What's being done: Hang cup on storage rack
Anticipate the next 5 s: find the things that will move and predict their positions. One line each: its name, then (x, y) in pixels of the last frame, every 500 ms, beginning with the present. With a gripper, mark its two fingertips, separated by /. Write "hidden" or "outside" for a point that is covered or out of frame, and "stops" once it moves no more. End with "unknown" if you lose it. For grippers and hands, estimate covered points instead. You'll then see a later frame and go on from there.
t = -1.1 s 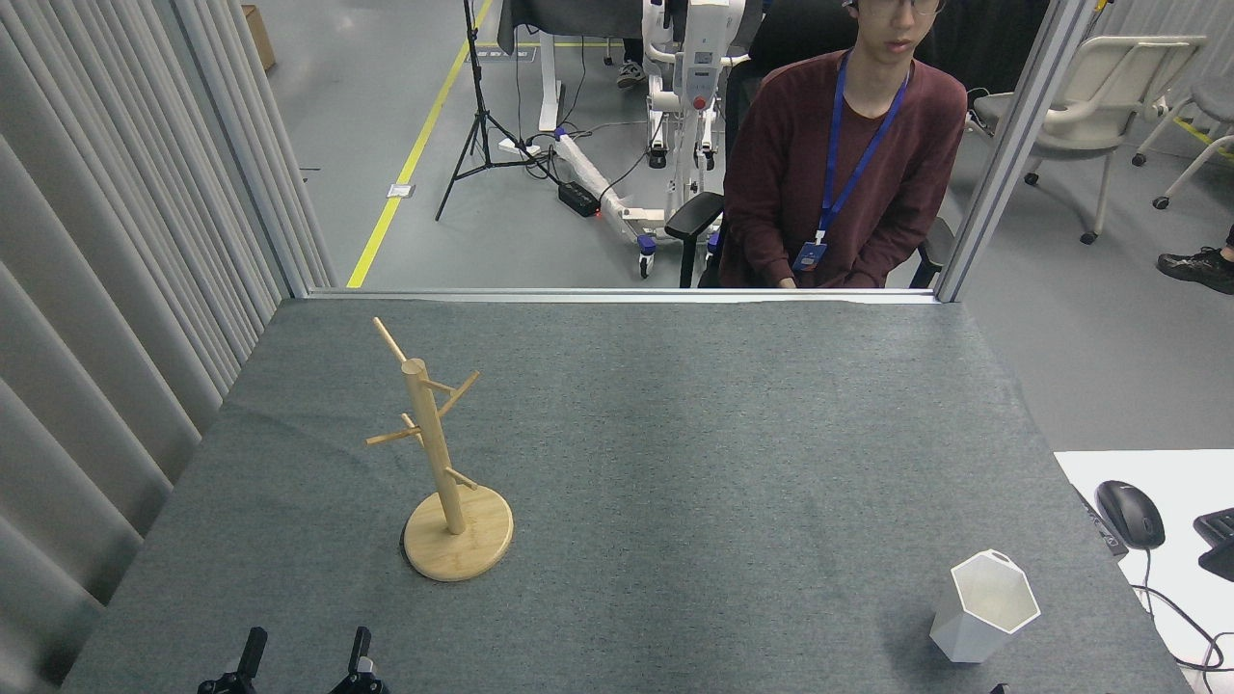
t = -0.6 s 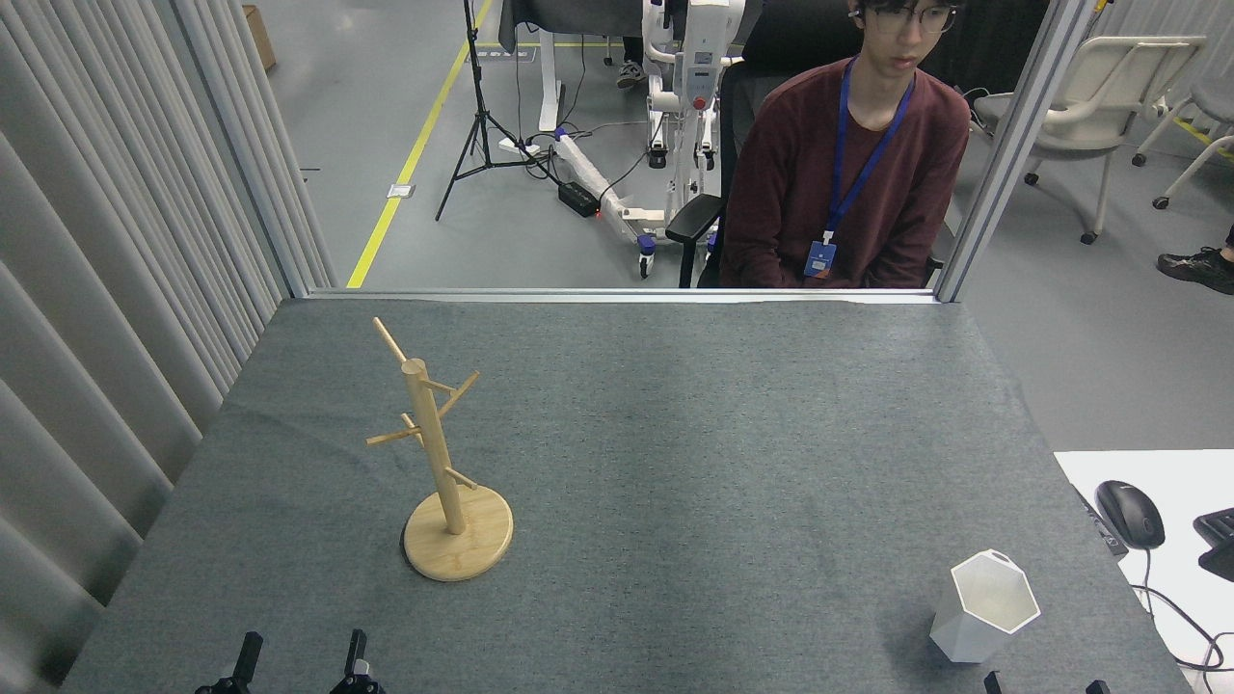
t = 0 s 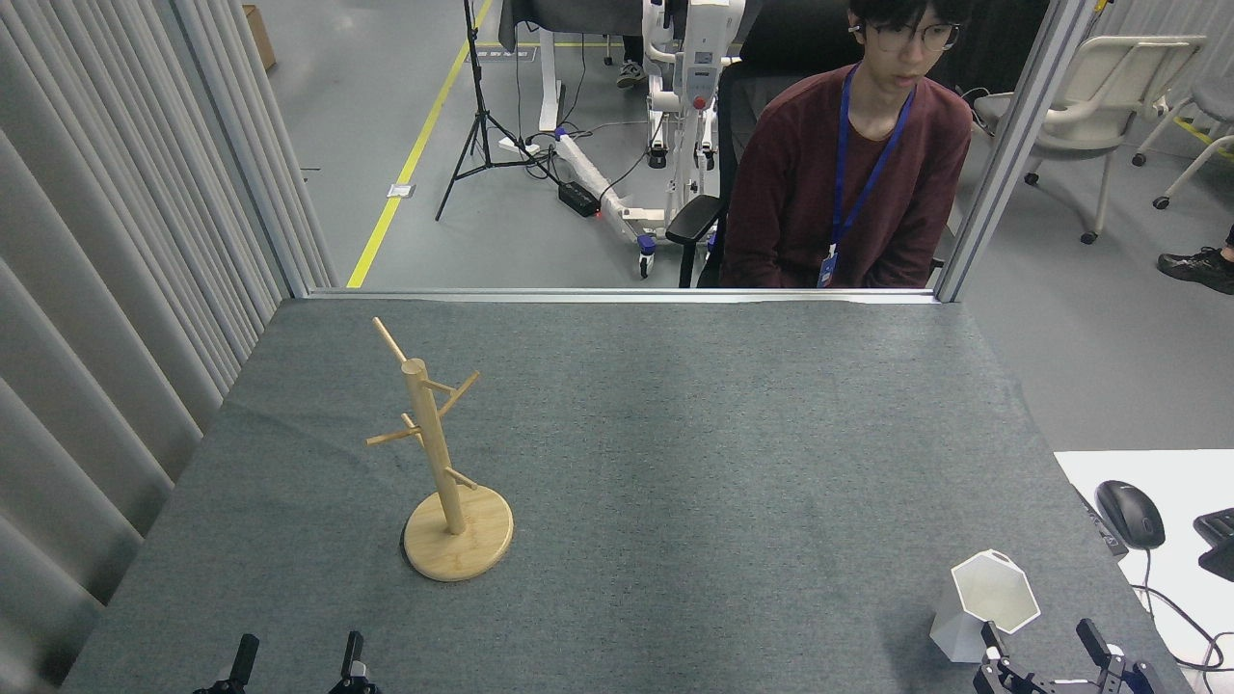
white hexagonal cup: (983, 607) (983, 607) (982, 606) (986, 601) (990, 562) (968, 504) (835, 524) (708, 555) (659, 594) (635, 607) (635, 603)
robot's left gripper: (256, 634)/(352, 629) (247, 634)/(344, 628) (242, 634)/(339, 628) (238, 632)/(336, 626) (291, 619)/(386, 621) (612, 616)/(691, 674) (628, 620)/(703, 679) (610, 606)/(686, 659) (585, 587)/(661, 635) (582, 577)/(660, 625) (617, 577)/(655, 603)
robot's right gripper: (1076, 621)/(989, 627) (1036, 607)/(953, 617) (1025, 600)/(944, 610) (1010, 590)/(948, 596) (1016, 545)/(957, 553) (999, 484)/(937, 492) (859, 517)/(803, 534) (710, 536)/(653, 561) (675, 583)/(620, 615) (652, 592)/(597, 627) (671, 595)/(590, 646)

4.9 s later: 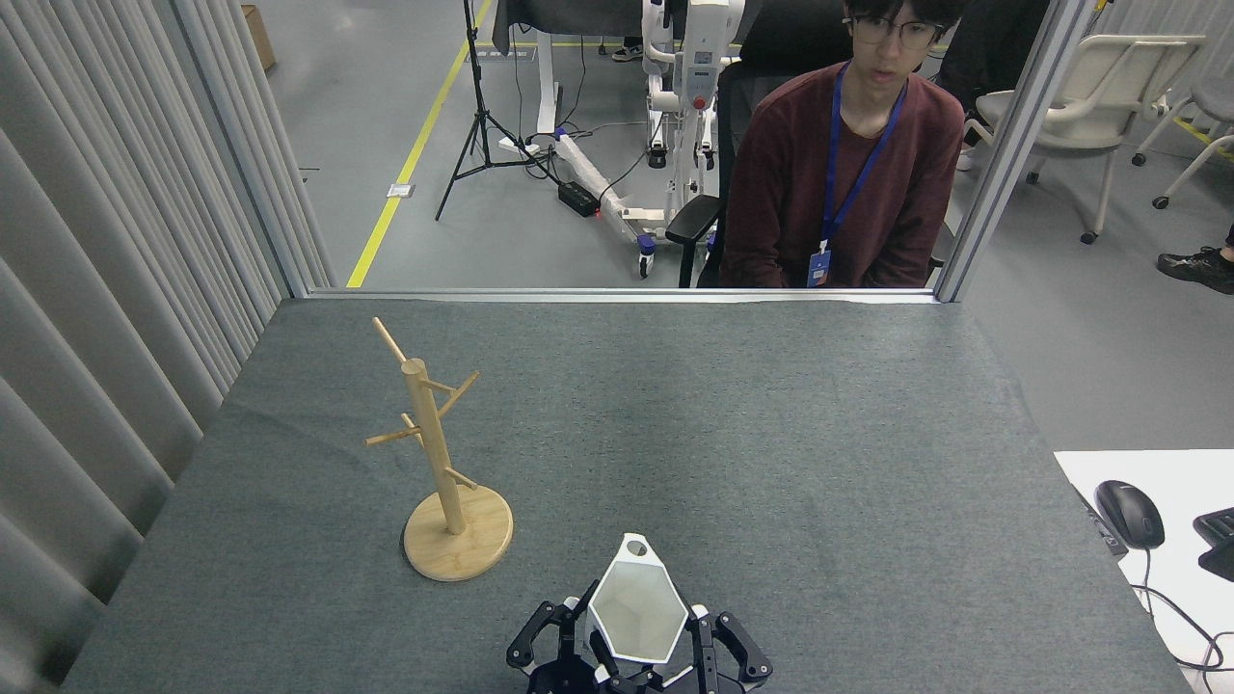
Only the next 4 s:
white hexagonal cup: (636, 605) (625, 590) (589, 583) (466, 556) (363, 515) (387, 489) (401, 479) (406, 480) (413, 482)
robot's left gripper: (616, 578)/(654, 603) (607, 569)/(648, 594) (594, 564)/(634, 587) (441, 538)/(486, 550) (340, 491)/(386, 502) (355, 465)/(403, 479) (371, 478)/(451, 504) (290, 558)/(381, 575) (273, 612)/(360, 620)
robot's right gripper: (663, 594)/(593, 638) (677, 580)/(594, 633) (836, 493)/(751, 504) (954, 602)/(876, 603) (948, 604)/(870, 609) (951, 605)/(873, 610) (951, 603)/(873, 607) (941, 592)/(862, 610) (1010, 682)/(918, 691)

